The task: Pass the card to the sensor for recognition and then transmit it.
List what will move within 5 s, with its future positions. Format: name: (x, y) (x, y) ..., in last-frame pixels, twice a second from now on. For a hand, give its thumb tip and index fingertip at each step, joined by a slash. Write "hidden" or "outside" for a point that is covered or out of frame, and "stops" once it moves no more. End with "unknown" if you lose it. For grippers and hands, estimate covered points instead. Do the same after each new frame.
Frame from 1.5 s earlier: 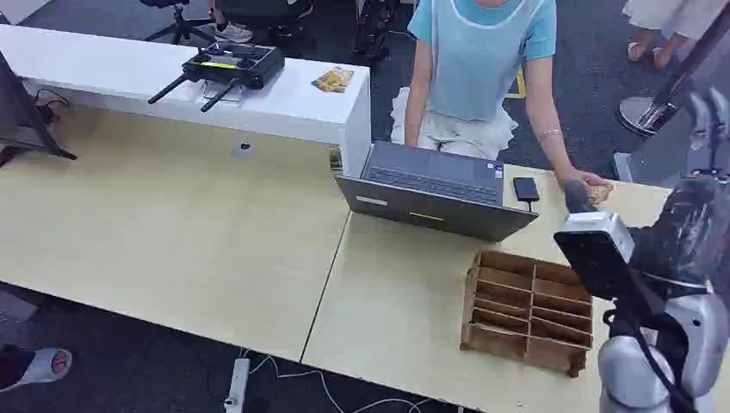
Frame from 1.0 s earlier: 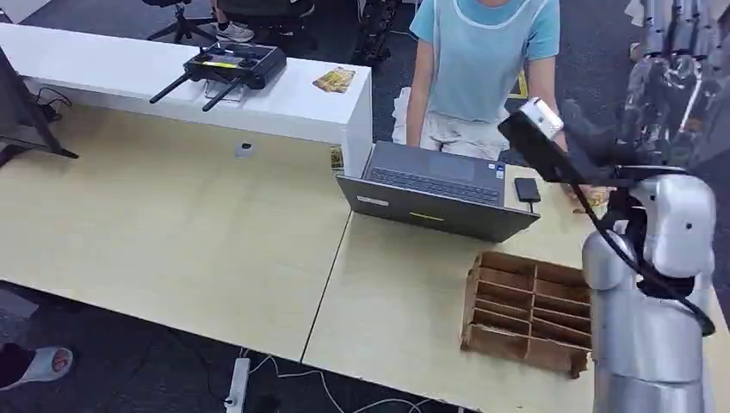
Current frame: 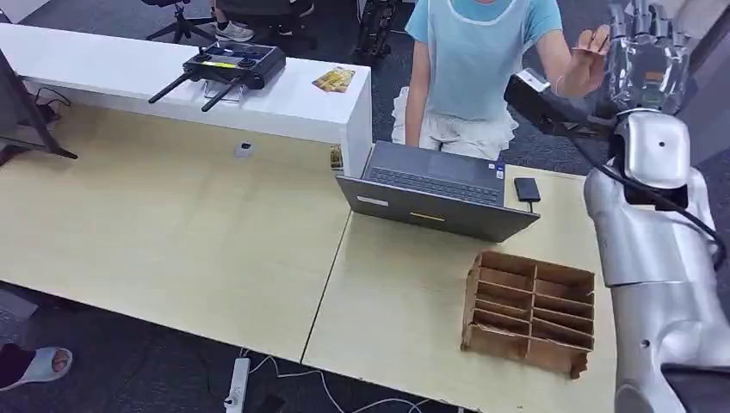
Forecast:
yellow printed card: (590, 51) (599, 61) (608, 71) (619, 75) (629, 75) (630, 70) (621, 67) (626, 78) (650, 113) (681, 155) (709, 204)
robot hand: (569, 105)/(615, 7) (591, 97)/(623, 27) (613, 88)/(631, 47) (622, 85)/(638, 56) (631, 82)/(650, 56) (635, 76)/(654, 55) (632, 71)/(651, 54) (642, 81)/(661, 68) (666, 118)/(681, 106) (697, 161)/(712, 149) outside
human hand on the right: (585, 49)/(603, 30) (594, 63)/(613, 43) (603, 76)/(623, 57) (607, 80)/(628, 60) (598, 109)/(622, 106) (577, 147)/(595, 158) (553, 176)/(563, 186) (543, 187)/(550, 197) stops

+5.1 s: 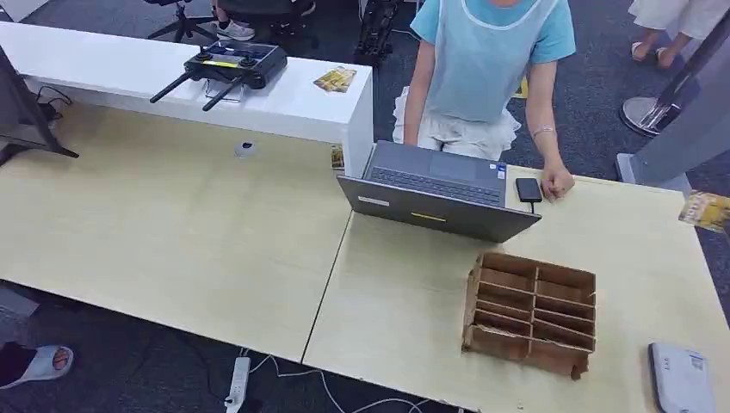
yellow printed card: (714, 213) (722, 250) (726, 276) (725, 286) (720, 311) (714, 329) (713, 340) (713, 353) (713, 372) (712, 377) (708, 379)

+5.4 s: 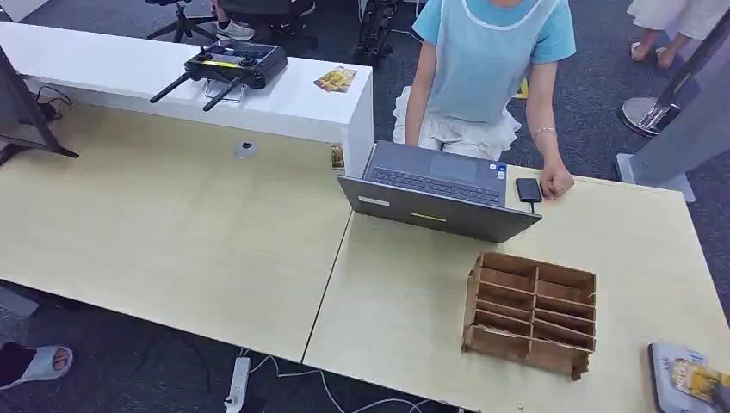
yellow printed card: (700, 381) (702, 383) (702, 375) (703, 344) (705, 286) (700, 215) (677, 158) (635, 120) (588, 111) stops
robot hand: (721, 395)/(728, 382) (721, 395)/(728, 384) (720, 385)/(728, 375) (722, 352)/(728, 342) (724, 293)/(728, 282) (717, 220)/(724, 209) (687, 166)/(696, 150) (638, 128)/(648, 106) (590, 117)/(599, 87) (587, 121)/(585, 72) (577, 130)/(591, 51)
human hand on the right: (543, 187)/(550, 199) (543, 187)/(550, 199) (543, 187)/(550, 199) (543, 187)/(550, 199) (543, 187)/(550, 199) (544, 187)/(551, 199) (544, 188)/(553, 195) (554, 161)/(566, 165) (565, 119)/(579, 125) (563, 116)/(579, 124) (573, 113)/(590, 120)

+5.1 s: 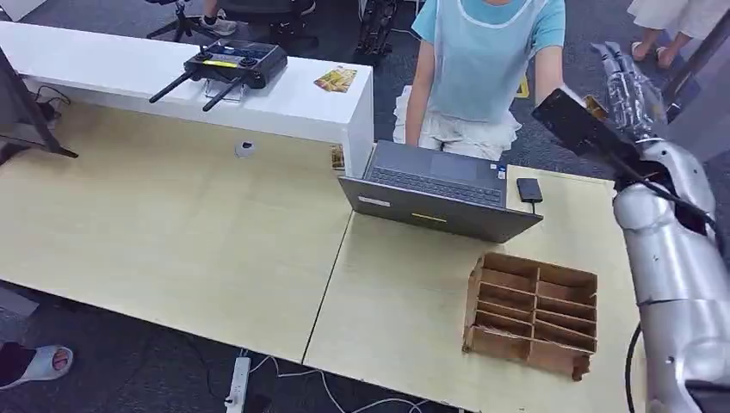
yellow printed card: (587, 110) (584, 141) (585, 188) (577, 189) (568, 189) stops
robot hand: (574, 132)/(595, 46) (582, 153)/(651, 78) (627, 251)/(689, 194) (603, 297)/(682, 239) (579, 342)/(675, 284) (582, 351)/(660, 293) (573, 371)/(629, 307) (576, 374)/(620, 309) (579, 370)/(614, 306) (577, 362)/(602, 313) (577, 357)/(590, 330)
human hand on the right: (576, 113)/(593, 119) (569, 137)/(587, 130) (577, 183)/(595, 196) (578, 186)/(590, 202) (578, 189)/(585, 209) stops

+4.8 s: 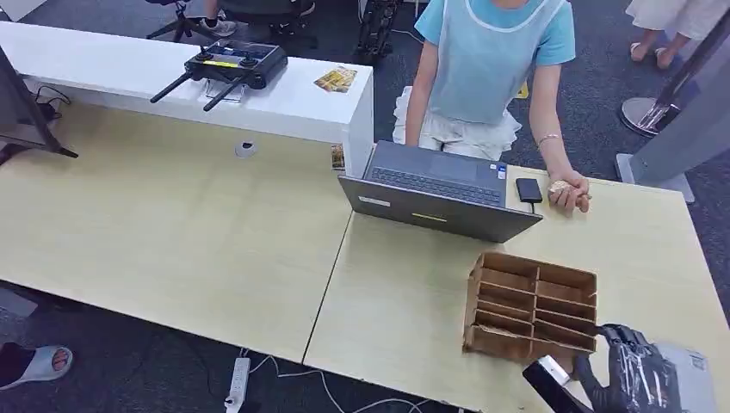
yellow printed card: (568, 189) (568, 189) (568, 189) (568, 189) (568, 189) (568, 189) (568, 189) (568, 189) (568, 189) (568, 189) (560, 174)
yellow printed card: (560, 330) (560, 330) (560, 330) (561, 330) (561, 330) (562, 331) (566, 318) (571, 301) (575, 285) (581, 246) (582, 207)
robot hand: (579, 357)/(594, 330) (575, 356)/(584, 331) (567, 357)/(572, 334) (563, 354)/(566, 333) (562, 347)/(566, 330) (560, 339)/(565, 326) (562, 321)/(568, 309) (566, 301)/(573, 288) (569, 280)/(577, 268) (574, 241)/(582, 228) (575, 205)/(582, 190)
human hand on the right: (578, 189)/(585, 209) (578, 189)/(585, 209) (578, 189)/(585, 209) (579, 190)/(585, 209) (579, 190)/(586, 209) (579, 190)/(586, 210) (579, 191)/(586, 210) (579, 191)/(586, 210) (578, 191)/(585, 210) (578, 191)/(585, 210) (573, 173)/(577, 193)

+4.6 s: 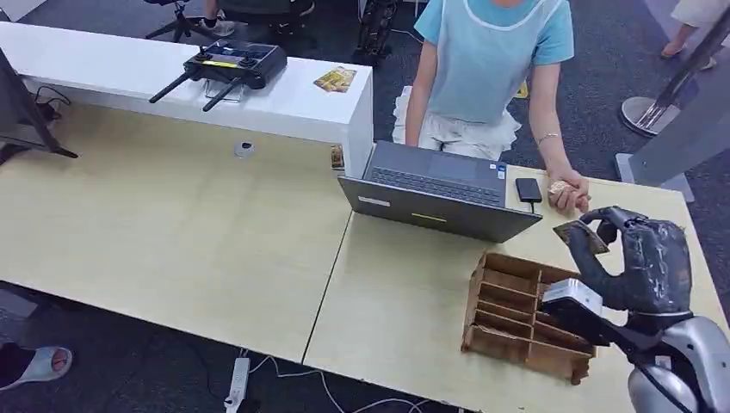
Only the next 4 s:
yellow printed card: (568, 189) (557, 171) (547, 152) (536, 133) hidden hidden hidden (563, 186) (563, 189)
yellow printed card: (582, 237) (582, 199) (583, 160) (584, 122) (572, 116) (560, 111) hidden (582, 176) (586, 185)
robot hand: (575, 233)/(583, 219) (576, 199)/(582, 183) (576, 164)/(581, 146) (577, 130)/(579, 110) (569, 130)/(572, 85) (561, 129)/(564, 60) (550, 120)/(579, 36) (552, 113)/(599, 24) (555, 122)/(622, 49)
human hand on the right: (578, 191)/(585, 210) (571, 168)/(575, 188) (565, 146)/(565, 167) (558, 124)/(554, 145) (555, 118)/(557, 137) (552, 112)/(560, 128) (552, 123)/(560, 137) (579, 173)/(590, 184) (584, 182)/(584, 200)

